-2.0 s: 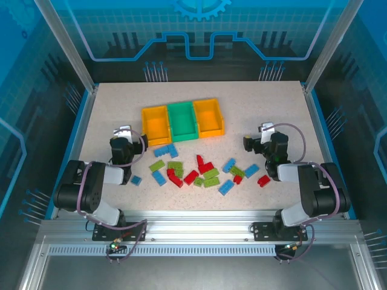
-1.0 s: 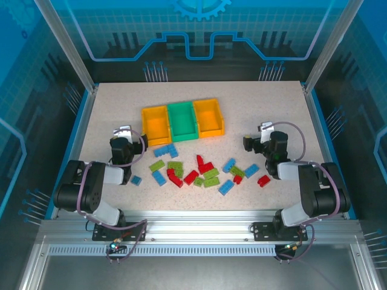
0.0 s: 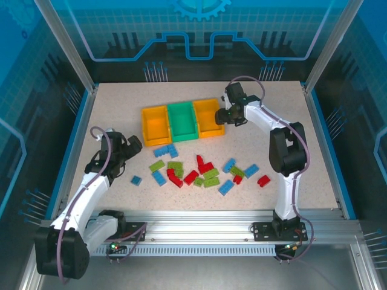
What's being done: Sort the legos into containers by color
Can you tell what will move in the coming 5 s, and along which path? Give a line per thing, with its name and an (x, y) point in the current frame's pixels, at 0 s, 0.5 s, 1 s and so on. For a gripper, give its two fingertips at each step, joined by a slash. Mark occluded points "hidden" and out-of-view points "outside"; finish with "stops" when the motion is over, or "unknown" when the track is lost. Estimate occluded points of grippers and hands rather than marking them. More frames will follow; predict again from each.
orange bin: (156, 126) (161, 124) (179, 118) (186, 118) stops
green bin: (183, 121) (187, 121) (206, 118) (212, 120) stops
orange bin: (209, 118) (213, 117) (232, 119) (239, 121) stops
green lego brick: (237, 172) (237, 172) (237, 172) (237, 172) (237, 172) (238, 172) (240, 171) (241, 160) (243, 132) (240, 120) (236, 123)
small red lego brick: (238, 179) (238, 179) (238, 179) (238, 179) (238, 179) (238, 180) (239, 187) (241, 201) stops
robot's left gripper: (116, 153)/(134, 142) (117, 157)/(135, 145) (117, 158)/(135, 145) (119, 158)/(137, 146) (123, 161)/(141, 149) (123, 161)/(141, 149) (123, 161)/(141, 149) (123, 161)/(141, 150) (129, 161)/(148, 152) (132, 163)/(152, 155) (147, 158)/(168, 155)
robot's right gripper: (219, 120)/(230, 119) (224, 119)/(226, 119) (247, 124)/(250, 124) (236, 132)/(252, 129) (231, 167)/(242, 155) (230, 176)/(238, 165) (232, 175)/(237, 169) (231, 162)/(235, 157) (235, 122)/(241, 120) (233, 114)/(244, 114) (237, 129)/(255, 128)

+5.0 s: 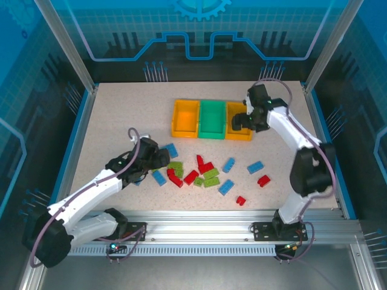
small red lego brick: (241, 201) (241, 201) (241, 201) (241, 201) hidden hidden hidden hidden (212, 127) hidden (213, 127)
robot's left gripper: (142, 159)/(164, 155) (220, 178)/(227, 198) (236, 193)/(233, 212) (244, 196)/(240, 212) (243, 200)/(241, 207) (243, 180)/(243, 185) (222, 107)/(225, 109) (210, 118)/(214, 119) (207, 119)/(216, 122) (201, 119)/(219, 125) (173, 134)/(192, 133)
robot's right gripper: (236, 127)/(254, 127) (265, 148)/(283, 155) (269, 152)/(286, 161) (268, 155)/(285, 164) (268, 156)/(285, 165) (266, 159)/(281, 167) (253, 169)/(269, 177) (253, 177)/(268, 186) (256, 180)/(269, 187) (261, 178)/(266, 181) (235, 140)/(240, 142)

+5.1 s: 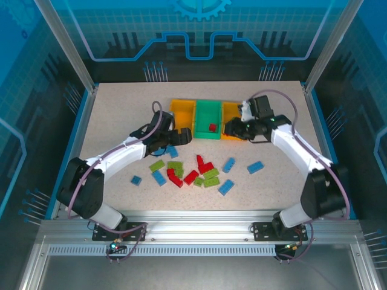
red lego brick: hidden (210, 114) (203, 122) stops
robot's left gripper: (169, 138)/(188, 136) (153, 156)/(172, 150) (140, 171)/(158, 161) (141, 168)/(159, 158) (150, 157)/(169, 149) (152, 157)/(169, 150) (149, 159)/(164, 152) (148, 158)/(160, 152) (151, 145)/(163, 140) (168, 121)/(179, 117) (174, 119)/(185, 115)
robot's right gripper: (225, 131)/(230, 133) (206, 114)/(211, 116) (204, 116)/(214, 119) (203, 122)/(217, 124) (220, 132)/(235, 134) (226, 133)/(242, 136) (226, 134)/(242, 137) (227, 133)/(242, 137) (230, 139)/(246, 142) (228, 156)/(242, 160) (226, 162)/(237, 165)

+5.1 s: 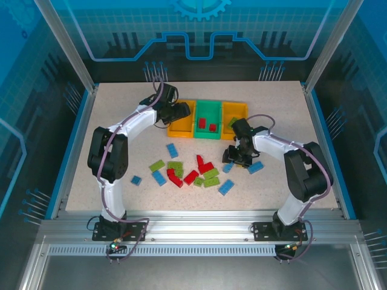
blue lego brick: (229, 165) (221, 150) (205, 130) (183, 107) (180, 115) (178, 120) (178, 120) (178, 120) hidden hidden hidden
blue lego brick: (255, 167) (255, 167) (255, 167) (255, 167) (255, 167) (255, 167) (255, 167) (255, 167) (255, 167) (243, 156) (224, 138)
robot's left gripper: (174, 118)/(186, 113) (169, 118)/(187, 111) (151, 137)/(169, 129) (149, 148)/(167, 140) (152, 152)/(171, 144) (160, 154)/(178, 146) (164, 156)/(180, 149) (169, 154)/(175, 152) (171, 140)/(176, 138) (177, 115)/(182, 114) (174, 121)/(191, 117)
robot's right gripper: (226, 162)/(237, 165) (226, 160)/(230, 161) (196, 118)/(199, 119) (182, 105)/(185, 106) (175, 106)/(187, 112) (190, 105)/(205, 108) (235, 130)/(253, 134) (249, 159)/(266, 166) (249, 165)/(265, 174) (250, 168)/(263, 175) (252, 167)/(257, 169)

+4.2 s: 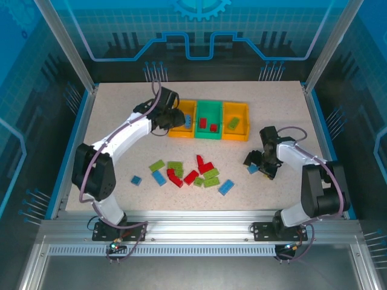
blue lego brick: (255, 167) (236, 149) (216, 131) (197, 112) (182, 117) (179, 122) stops
blue lego brick: (226, 187) (226, 187) (226, 187) (226, 187) (226, 187) (226, 187) (227, 187) (228, 186) (228, 184) (198, 144) (183, 122)
robot's left gripper: (175, 122)/(181, 121) (176, 119)/(183, 117) (172, 122)/(191, 117) (151, 135)/(169, 126) (144, 162)/(162, 152) (145, 164)/(163, 154) (148, 165)/(166, 155) (149, 165)/(166, 155) (149, 165)/(166, 155) (148, 165)/(166, 156) (147, 168)/(165, 159)
robot's right gripper: (248, 166)/(263, 175) (256, 172)/(263, 175) (237, 148)/(242, 149) (193, 120)/(198, 121) (180, 117)/(184, 118) (175, 124)/(192, 127) (220, 168)/(237, 176) (221, 181)/(234, 189) (227, 183)/(232, 186) (191, 132)/(196, 134) (178, 116)/(183, 117)

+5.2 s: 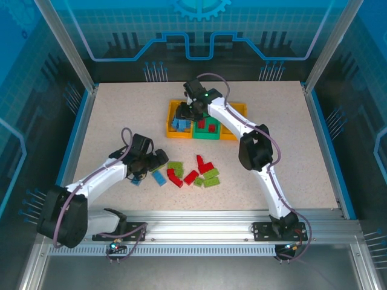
blue lego brick: (159, 178) (159, 178) (159, 178) (161, 161) (164, 134) (170, 120) (177, 114) (180, 112) stops
red lego brick: (200, 161) (200, 161) (200, 161) (200, 161) (200, 161) (200, 161) (200, 161) (201, 150) (202, 134) (205, 125) (204, 126)
robot's left gripper: (146, 171)/(164, 160) (148, 181)/(164, 169) (151, 183)/(163, 174) (153, 181)/(158, 178) (157, 152)/(162, 148) (173, 109)/(179, 107) (172, 110)/(182, 106) (162, 115)/(180, 108) (138, 153)/(158, 145) (130, 179)/(149, 170) (128, 191)/(147, 179)
robot's right gripper: (179, 117)/(187, 118) (178, 117)/(193, 119) (201, 112)/(217, 116) (223, 131)/(241, 134) (226, 149)/(244, 149) (211, 166)/(228, 163) (196, 162)/(212, 159) (197, 160)/(201, 159) (203, 125)/(207, 124) (204, 120)/(209, 120) (202, 119)/(213, 118)

